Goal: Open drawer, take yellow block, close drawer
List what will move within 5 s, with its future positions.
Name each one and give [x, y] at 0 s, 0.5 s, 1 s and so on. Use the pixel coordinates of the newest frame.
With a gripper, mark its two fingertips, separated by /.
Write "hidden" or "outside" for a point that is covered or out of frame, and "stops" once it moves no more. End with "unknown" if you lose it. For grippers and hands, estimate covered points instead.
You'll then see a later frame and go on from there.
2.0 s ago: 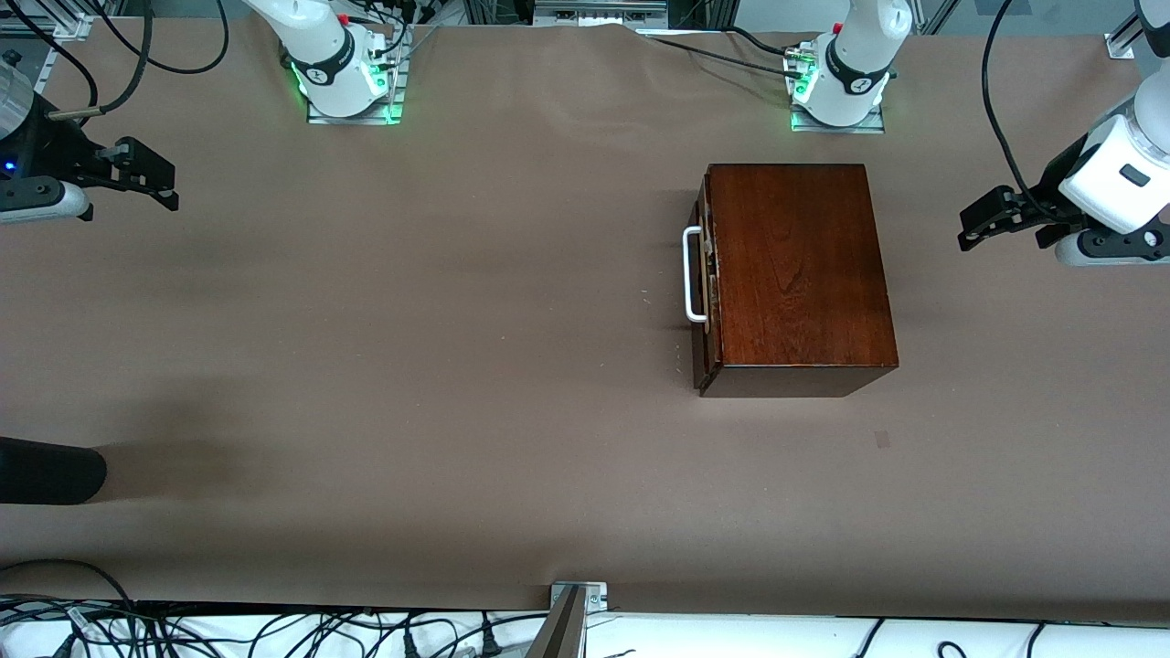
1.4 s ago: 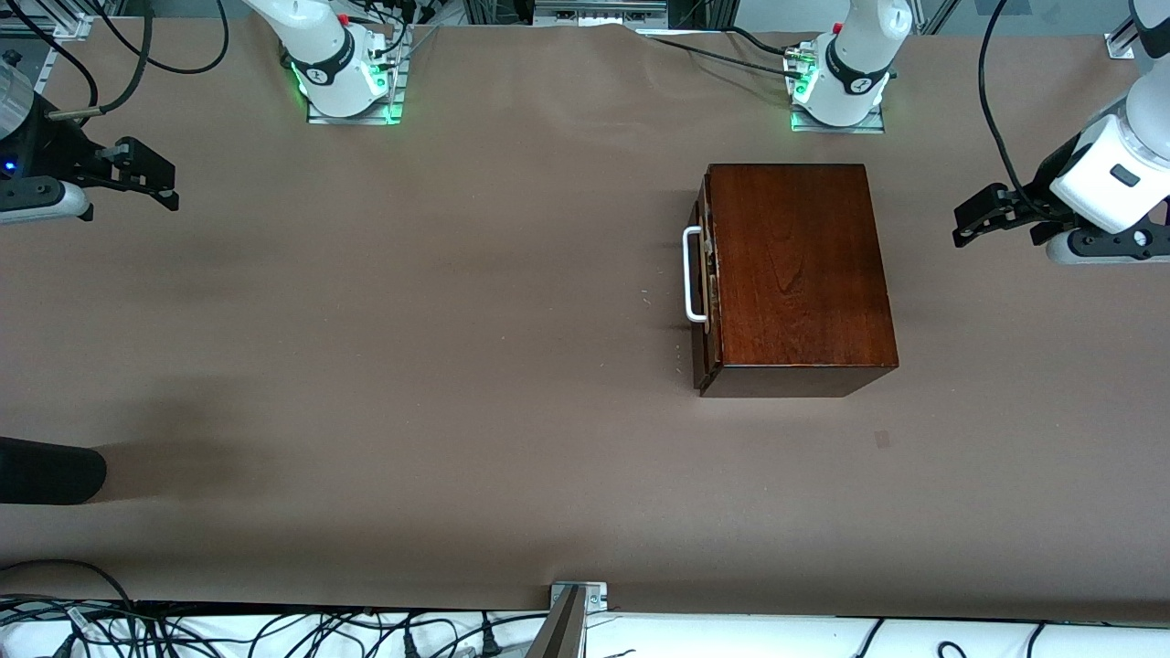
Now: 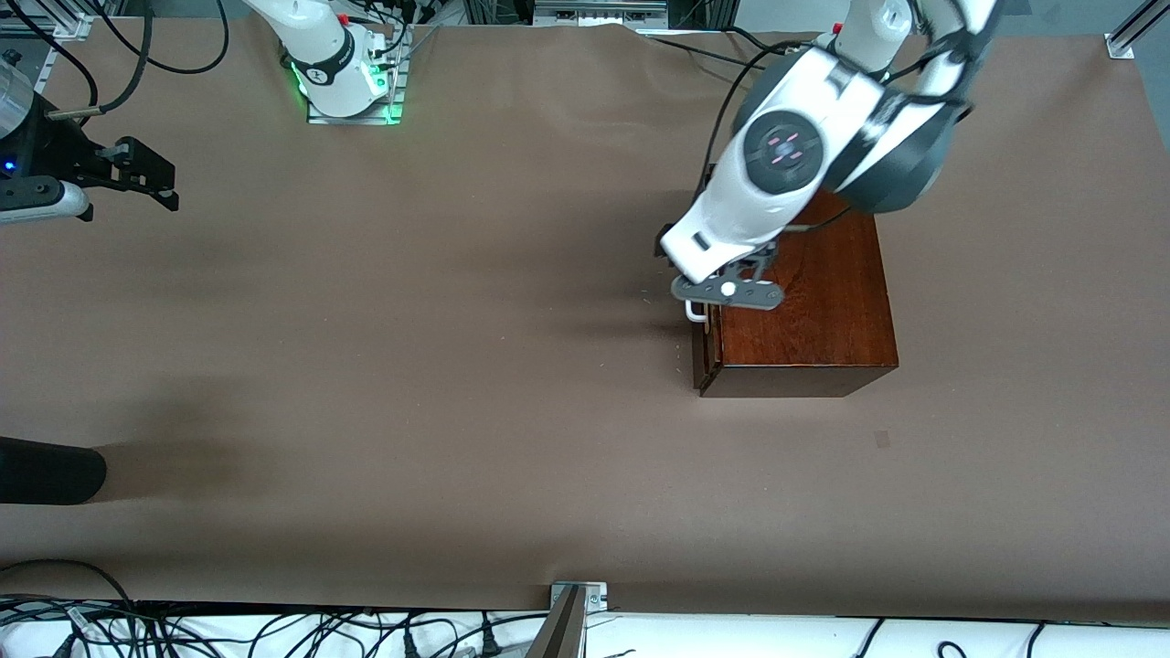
wooden drawer with white handle: [779, 274] [779, 274] [779, 274] [779, 274] [766, 274] [736, 274] [723, 274] [716, 274] stops
robot's left gripper: [677, 255]/[737, 262] [654, 270]/[709, 272] [650, 264]/[703, 267] [646, 267]/[697, 269] [630, 273]/[681, 274] [599, 274]/[649, 274] [569, 272]/[619, 272] [576, 257]/[628, 258] [645, 219]/[708, 223] [816, 228]/[893, 235] [942, 246]/[1020, 249]
robot's right gripper: [94, 214]/[173, 205] [94, 214]/[173, 205] [94, 214]/[173, 205] [94, 214]/[172, 205] [94, 214]/[172, 205] [94, 214]/[172, 205] [93, 214]/[171, 205] [93, 214]/[171, 206] [119, 211]/[195, 199] [270, 215]/[331, 185] [466, 225]/[507, 176]

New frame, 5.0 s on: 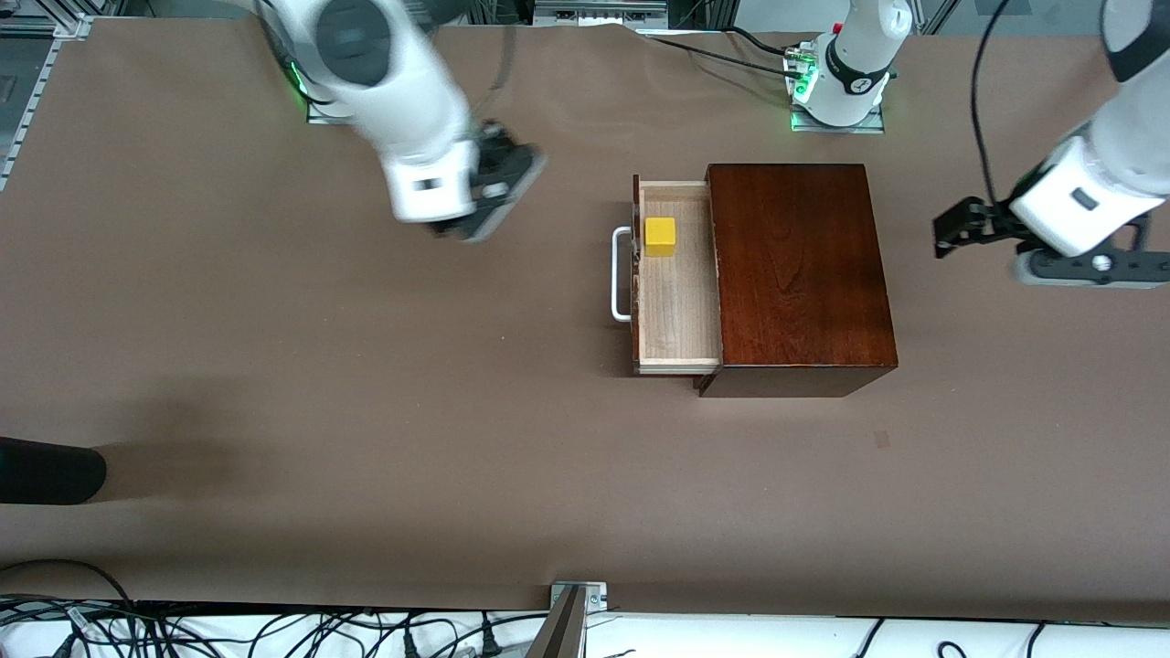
yellow block: [660, 236] [660, 236] [660, 236] [658, 230] [656, 224] [590, 240] [423, 295] [326, 315] [294, 315] [313, 318] [324, 320]
robot's left gripper: [939, 245]/[1017, 249] [958, 246]/[1034, 246] [961, 246]/[1036, 245] [961, 245]/[1036, 245] [960, 243]/[1035, 242] [960, 243]/[1035, 242] [960, 242]/[1035, 242] [960, 243]/[1035, 242] [957, 242]/[1032, 242] [950, 239]/[1025, 239] [843, 202]/[908, 227]
robot's right gripper: [459, 226]/[502, 177] [641, 228]/[660, 179] [663, 255]/[670, 211] [663, 253]/[666, 210] [659, 253]/[659, 228] [629, 245]/[635, 215] [439, 313]/[466, 281] [259, 328]/[292, 309] [283, 319]/[312, 311] [304, 321]/[331, 317] [311, 324]/[338, 321]

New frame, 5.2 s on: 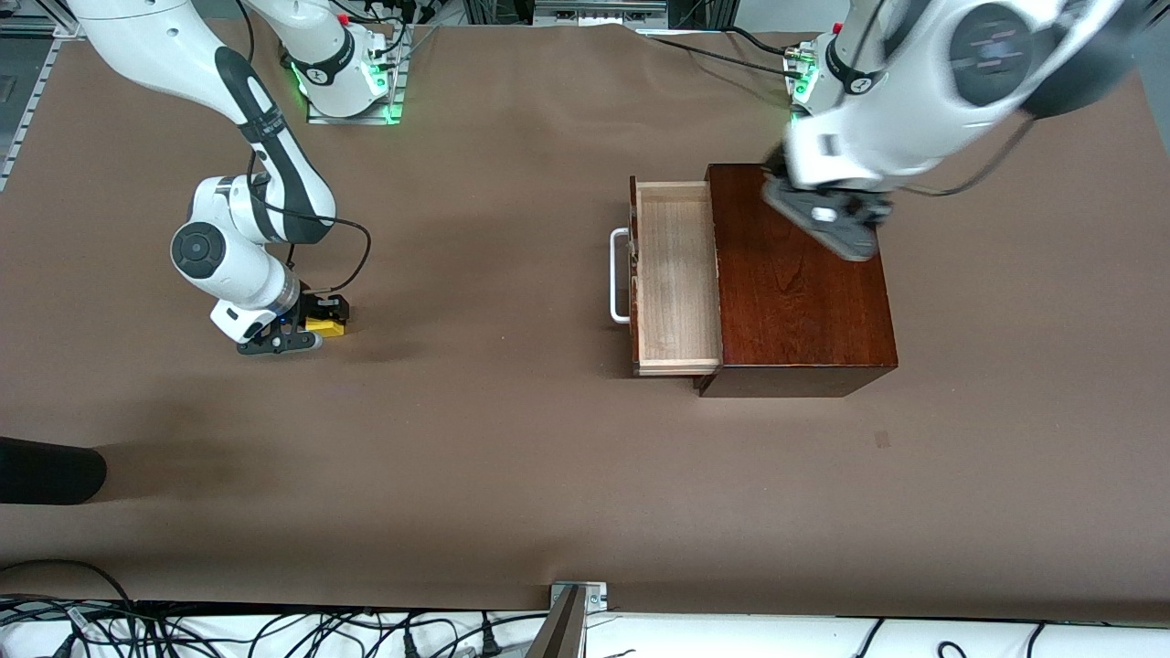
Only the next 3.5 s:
wooden drawer with white handle: [707, 274] [707, 274] [709, 274] [733, 274] [757, 274] [779, 274] stops
robot's left gripper: [781, 187]/[836, 226] [636, 205]/[655, 260] [580, 242]/[574, 290] [613, 248]/[606, 295] [670, 246]/[667, 296] [680, 245]/[678, 295] [664, 239]/[663, 292] [734, 237]/[761, 295]
robot's right gripper: [307, 324]/[340, 321] [246, 326]/[300, 317] [140, 255]/[210, 242] [111, 240]/[185, 228] stops

